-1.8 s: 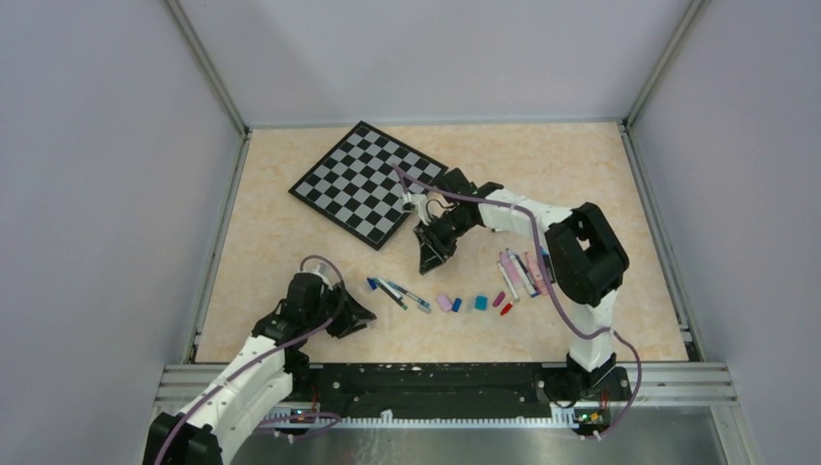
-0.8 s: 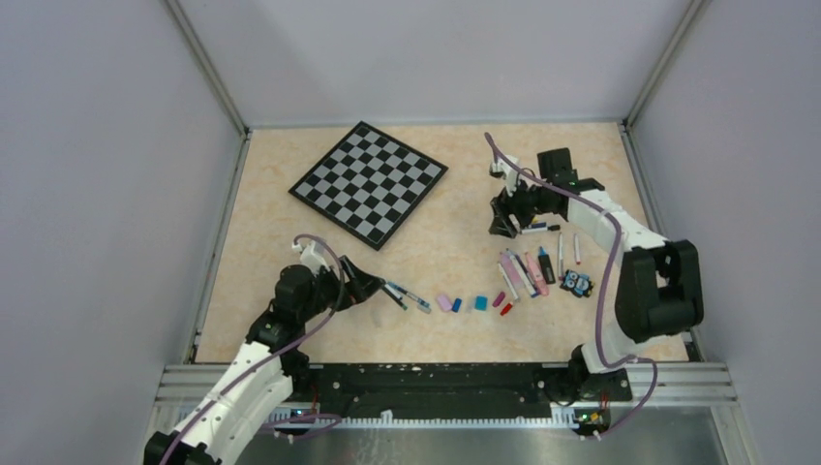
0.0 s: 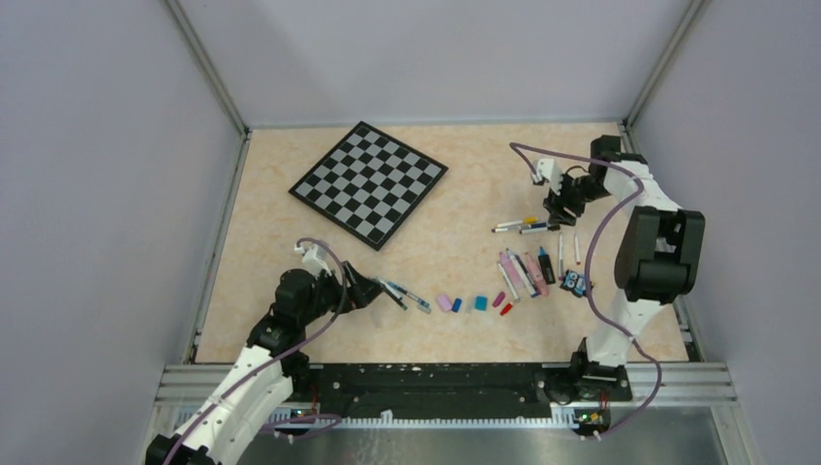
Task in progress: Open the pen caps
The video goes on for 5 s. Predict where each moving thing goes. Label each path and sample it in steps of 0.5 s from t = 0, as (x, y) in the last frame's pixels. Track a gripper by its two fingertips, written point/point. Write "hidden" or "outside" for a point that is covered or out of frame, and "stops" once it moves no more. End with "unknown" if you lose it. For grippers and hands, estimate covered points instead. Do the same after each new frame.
white marker with black tip: (539, 230) (539, 230) (539, 230) (544, 236) (544, 236) (544, 236) (545, 237) (544, 239) (541, 238) (533, 234) (512, 237)
robot's left gripper: (362, 292)/(383, 286) (362, 293)/(383, 287) (362, 295)/(383, 289) (361, 296)/(383, 290) (361, 296)/(383, 290) (361, 297)/(383, 291) (361, 297)/(383, 291) (361, 297)/(383, 291) (361, 298)/(383, 292) (369, 297)/(388, 293) (390, 288)/(400, 291)
robot's right gripper: (549, 222)/(553, 205) (548, 236)/(546, 223) (549, 234)/(548, 225) (550, 233)/(548, 222) (550, 237)/(548, 225) (548, 235)/(545, 221) (546, 242)/(543, 235) (543, 243)/(541, 239) (540, 240)/(540, 239) (529, 232)/(529, 230) (497, 232)/(497, 231)

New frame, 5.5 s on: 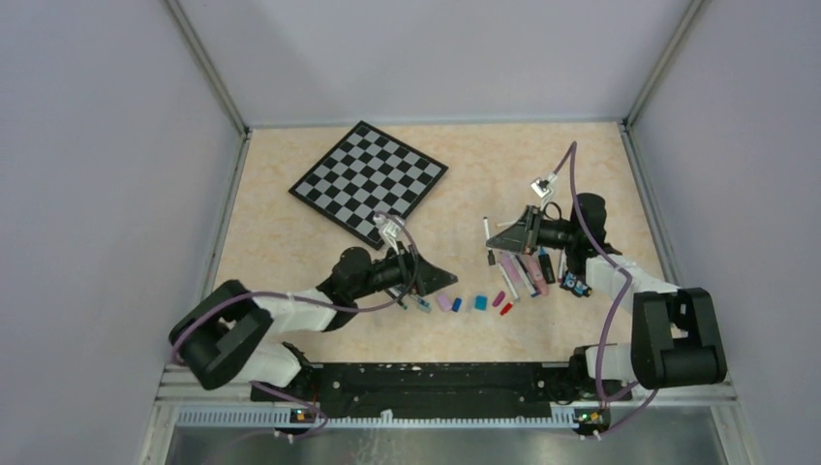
white marker with black tip: (489, 240) (485, 240) (482, 240) (470, 253) (459, 280) (464, 294) (468, 298) (472, 305) (468, 304) (460, 292) (460, 293)
black pen cap: (491, 258) (488, 258) (484, 258) (471, 272) (454, 298) (459, 308) (461, 313) (464, 316) (457, 306) (446, 286) (444, 285)
robot's left gripper: (443, 272)/(456, 277) (484, 260)/(493, 259) (493, 262)/(494, 262) (480, 276)/(480, 276) (458, 308)/(458, 308) (464, 314)/(464, 314) (466, 316)/(466, 316) (459, 312)/(465, 316) (441, 289)/(449, 291) (447, 284)/(451, 284) (440, 280)/(440, 280)
robot's right gripper: (487, 242)/(487, 242) (482, 241)/(482, 241) (478, 244)/(478, 244) (479, 253)/(483, 241) (496, 270)/(489, 237) (480, 299)/(465, 283) (468, 295)/(462, 291) (478, 304)/(477, 303) (466, 296)/(466, 295) (454, 292)/(454, 291) (449, 290)/(449, 289)

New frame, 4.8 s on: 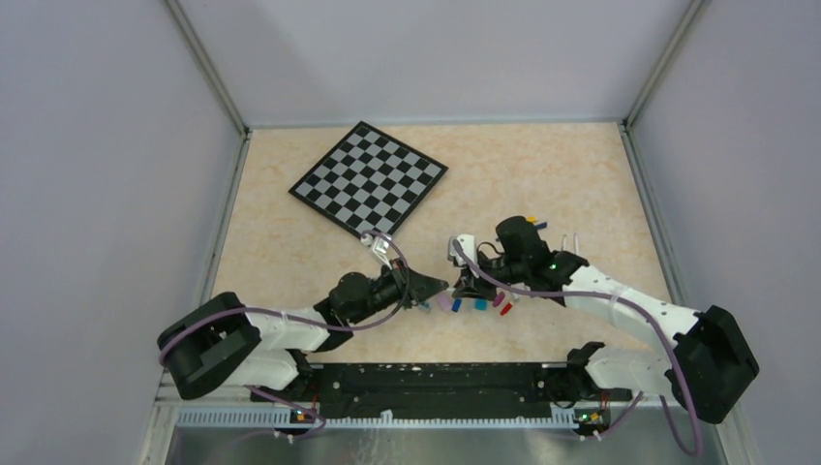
white marker with black tip: (459, 292) (460, 297) (455, 289) (428, 275) (422, 277) (417, 281) (409, 292) stops
black pen cap: (444, 285) hidden hidden hidden hidden hidden hidden hidden hidden (389, 321) (389, 321)
robot's left gripper: (447, 283)/(447, 283) (388, 239)/(388, 239) (387, 276)/(387, 276) (380, 299)/(380, 299) (378, 301)/(378, 301) (377, 301)/(377, 301) (376, 302)/(376, 302) (376, 312)/(376, 312) (382, 321)/(385, 320) (384, 317)/(392, 315) (377, 297)/(397, 294)
robot's right gripper: (452, 292)/(452, 291) (452, 298)/(452, 296) (448, 290)/(448, 289) (420, 277)/(420, 276) (414, 283)/(415, 282) (410, 280)/(411, 279) (408, 281)/(412, 276) (414, 268)/(417, 261) (429, 258)/(432, 252) (439, 253)/(442, 247) (481, 226)/(485, 219)

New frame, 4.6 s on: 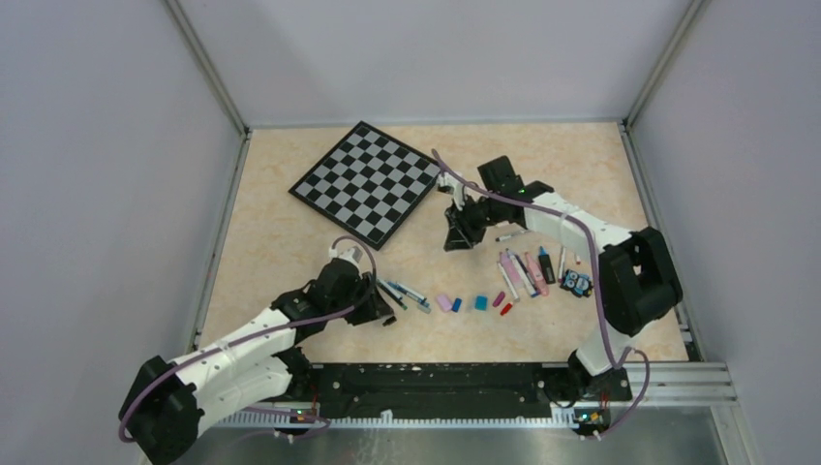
white marker with yellow tip: (518, 222) (518, 222) (518, 222) (518, 222) (518, 222) (516, 221) (514, 220) (513, 216) (513, 216) (511, 214) (502, 193)
yellow pen cap: hidden hidden (530, 220) hidden hidden hidden (529, 218) (527, 217) (527, 217) (525, 219) (513, 202)
robot's left gripper: (383, 314)/(392, 311) (374, 290)/(399, 287) (371, 290)/(395, 287) (372, 291)/(395, 288) (373, 291)/(396, 287) (373, 291)/(396, 287) (370, 291)/(394, 287) (368, 293)/(392, 288) (368, 292)/(392, 288) (376, 292)/(397, 288) (395, 290)/(411, 291)
robot's right gripper: (445, 247)/(448, 241) (495, 220)/(500, 213) (524, 207)/(536, 208) (519, 220)/(525, 220) (512, 221)/(522, 223) (501, 218)/(513, 219) (496, 221)/(507, 209) (502, 219)/(506, 206) (508, 221)/(510, 214) (508, 215)/(508, 214) (499, 191)/(500, 189)

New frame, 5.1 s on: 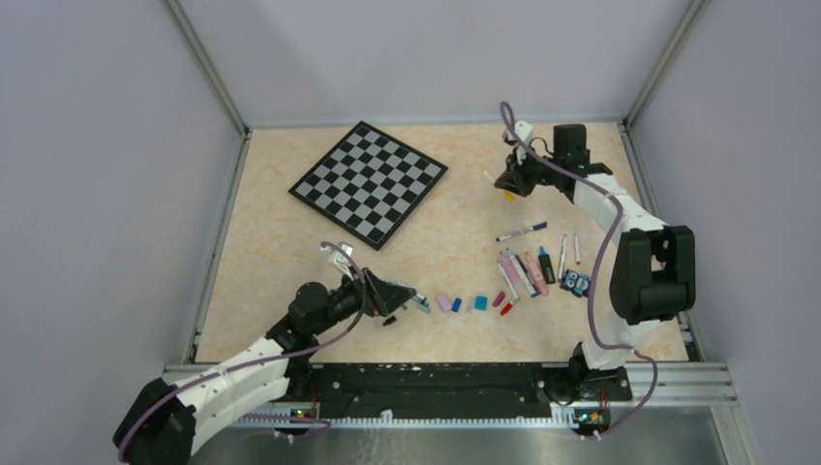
white marker with yellow tip: (499, 185) (481, 231) (472, 233) (471, 234) (470, 234) (461, 239) (460, 250) (458, 228) (450, 202) (430, 245) (413, 282)
yellow pen cap: (508, 195) (486, 246) (478, 249) (477, 249) (475, 249) (464, 254) (460, 265) (459, 266) hidden hidden hidden
robot's left gripper: (400, 288)/(415, 290) (432, 259)/(447, 261) (466, 246)/(480, 243) (478, 244)/(484, 242) (483, 248)/(483, 248) (471, 257)/(471, 257) (466, 275)/(466, 275) (462, 282)/(462, 282) (421, 312)/(421, 312) (397, 320)/(397, 320) (395, 325)/(395, 325)
robot's right gripper: (495, 184)/(496, 183) (479, 227)/(479, 227) (468, 230)/(468, 230) (467, 229)/(467, 230) (467, 229)/(467, 229) (468, 235)/(468, 232) (455, 256)/(453, 252) (450, 224)/(449, 224) (443, 230)/(443, 230) (422, 279)/(423, 279) (419, 281)/(422, 277)

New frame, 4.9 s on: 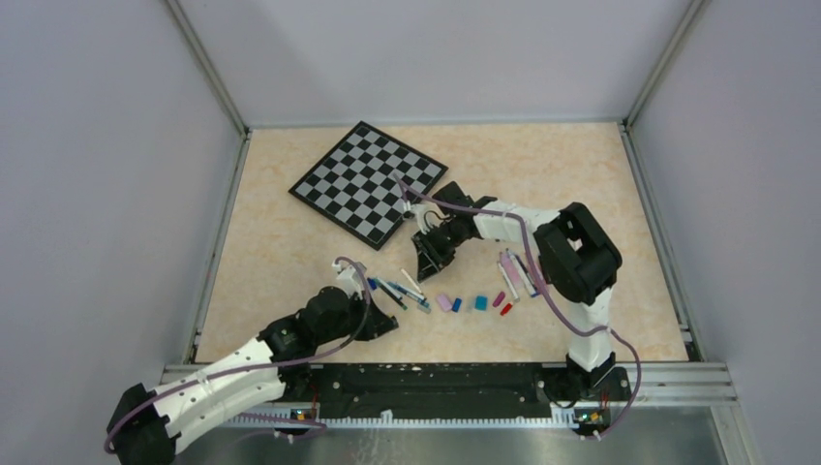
white marker with blue cap: hidden (521, 232) (521, 232) (521, 232) (521, 232) (521, 232) (520, 230) (517, 223) (499, 209) (475, 238) (468, 239)
robot's left gripper: (395, 324)/(395, 324) (397, 332)/(397, 332) (400, 322)/(410, 322) (392, 295)/(410, 298) (381, 288)/(404, 294) (378, 289)/(401, 296) (377, 292)/(400, 298) (385, 293)/(405, 299) (395, 287)/(411, 294) (431, 267)/(447, 277) (466, 259)/(481, 267)
robot's right gripper: (418, 280)/(421, 277) (431, 257)/(434, 251) (453, 246)/(456, 239) (486, 234)/(491, 225) (517, 254)/(516, 237) (520, 238)/(516, 227) (518, 233)/(517, 229) (514, 224)/(514, 223) (495, 203)/(496, 202) (473, 236)/(474, 235) (466, 239)/(466, 239)

